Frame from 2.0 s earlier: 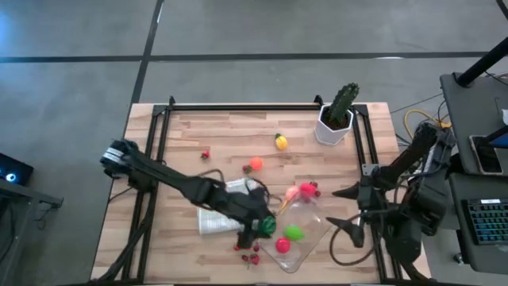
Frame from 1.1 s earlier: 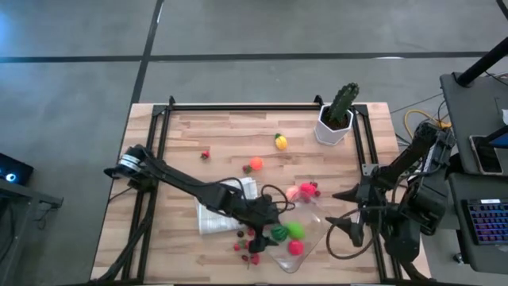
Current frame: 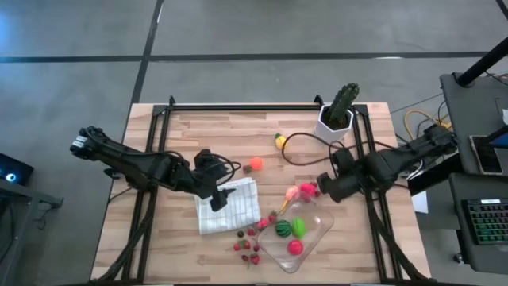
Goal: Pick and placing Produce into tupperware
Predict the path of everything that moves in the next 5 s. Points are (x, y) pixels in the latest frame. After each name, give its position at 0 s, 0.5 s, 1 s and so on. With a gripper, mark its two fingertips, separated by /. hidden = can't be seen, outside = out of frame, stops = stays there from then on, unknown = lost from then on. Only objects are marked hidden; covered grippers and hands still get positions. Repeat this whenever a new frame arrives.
striped toy watermelon: (283, 228) (283, 228) (283, 228) (283, 228) (283, 228) (282, 229) (282, 230) (283, 228) (288, 221) (291, 215) (291, 215)
light green toy fruit: (298, 227) (298, 227) (298, 227) (298, 228) (298, 228) (297, 229) (297, 230) (298, 229) (304, 228) (309, 228) (309, 228)
robot's left gripper: (227, 168)/(235, 187) (209, 163)/(218, 178) (204, 161)/(214, 175) (205, 162)/(214, 176) (205, 162)/(215, 177) stops
robot's right gripper: (323, 177)/(341, 171) (322, 188)/(340, 184) (324, 191)/(341, 186) (325, 196)/(341, 189) (321, 200)/(335, 194) (317, 203)/(327, 194) (317, 202)/(324, 194) (316, 195)/(321, 190) (317, 198)/(322, 193) (317, 193)/(321, 187) (326, 203)/(330, 196)

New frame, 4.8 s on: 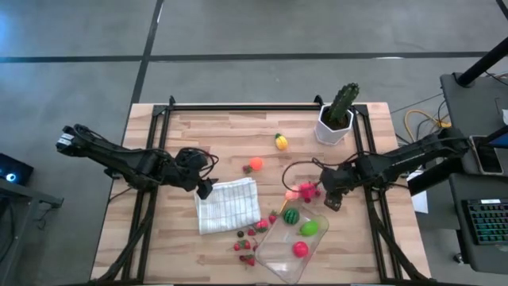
light green toy fruit: (309, 228) (309, 228) (309, 228) (310, 229) (312, 233) (314, 236) stops
robot's right gripper: (328, 198)/(331, 191) (317, 203)/(320, 197) (307, 194)/(310, 188) (284, 196)/(288, 189) (295, 210)/(298, 203) (299, 203)/(303, 196) (294, 217)/(294, 213) (295, 230)/(295, 230) (286, 239)/(286, 239) (274, 241)/(274, 241) (279, 248)/(279, 248)

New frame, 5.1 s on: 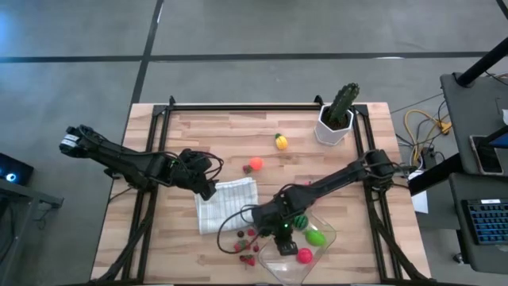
clear plastic container: (297, 249) (294, 248) (287, 241) (288, 242) (288, 247) stops
light green toy fruit: (315, 238) (312, 238) (308, 240) (309, 240) (308, 246) (308, 249) stops
round red toy fruit: (304, 256) (298, 255) (292, 253) (292, 254) (291, 259) stops
robot's right gripper: (279, 249)/(279, 248) (269, 239)/(269, 239) (270, 227)/(270, 227) (284, 201)/(284, 201) (304, 214)/(304, 214) (320, 190)/(320, 189) (326, 182)/(331, 176) (323, 187)/(328, 180) (322, 195)/(325, 186) (321, 198)/(326, 186) (315, 197)/(319, 184)

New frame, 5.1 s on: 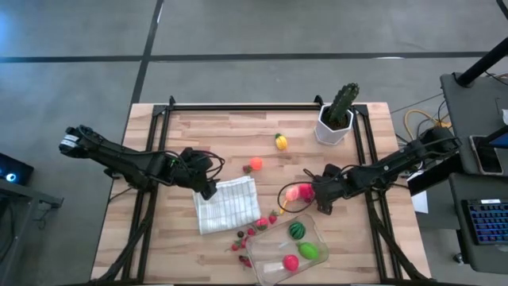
robot's left gripper: (210, 164)/(219, 178) (209, 163)/(219, 179) (209, 163)/(219, 179) (209, 164)/(219, 179) (210, 164)/(219, 179) (210, 164)/(220, 179) (211, 166)/(220, 181) (192, 148)/(208, 155) (197, 147)/(210, 154) (198, 153)/(209, 161) (202, 153)/(210, 159)
robot's right gripper: (315, 197)/(318, 184) (317, 198)/(320, 188) (315, 197)/(317, 191) (316, 196)/(317, 193) (314, 195)/(315, 193) (306, 220)/(307, 217) (308, 238)/(309, 228) (314, 205)/(320, 194) (315, 203)/(322, 193) stops

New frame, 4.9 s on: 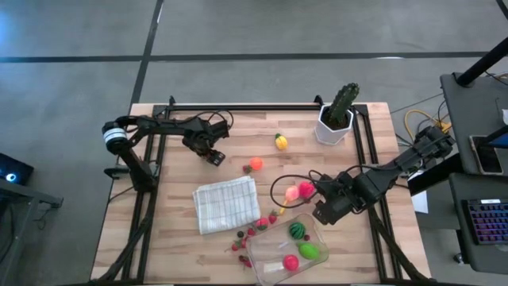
red toy strawberry: (206, 155) hidden hidden hidden (251, 216) (267, 250) (265, 267) (268, 263) stops
robot's left gripper: (201, 154)/(210, 159) (204, 154)/(208, 157) (210, 156)/(214, 159) (238, 167)/(240, 172) (256, 225)/(256, 231) (267, 252)/(268, 257) (266, 247)/(267, 256) (235, 225)/(238, 236) (234, 220)/(237, 231) (231, 247)/(231, 257) (237, 260)/(234, 269)
robot's right gripper: (317, 204)/(325, 194) (317, 204)/(325, 194) (317, 203)/(324, 194) (320, 188)/(329, 181) (327, 199)/(335, 190) (331, 207)/(338, 197) stops

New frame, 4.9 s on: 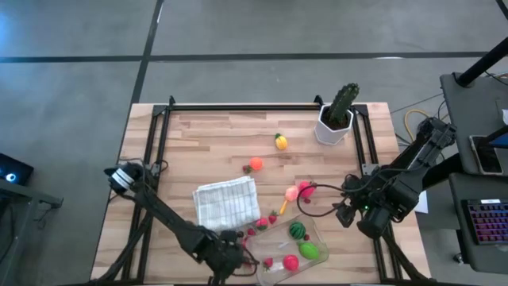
pink toy dragon fruit: (306, 189) (306, 189) (306, 189) (306, 189) (306, 189) (306, 189) hidden hidden (302, 188) (302, 188) (294, 188)
robot's left gripper: (235, 262)/(233, 271) (239, 254)/(237, 263) (242, 255)/(240, 264) (242, 253)/(240, 262) (225, 237)/(225, 246) (208, 220)/(209, 228) (192, 202)/(194, 210) (189, 194)/(191, 201) (188, 191)/(191, 198) (188, 190)/(191, 197) (191, 193)/(194, 200)
robot's right gripper: (333, 204)/(341, 195) (333, 204)/(341, 195) (333, 204)/(341, 195) (333, 204)/(340, 195) (327, 201)/(337, 195) (312, 186)/(324, 182) (301, 188)/(316, 189) (293, 186)/(308, 188) (294, 185)/(309, 187) (295, 185)/(307, 186) (287, 186)/(299, 185)

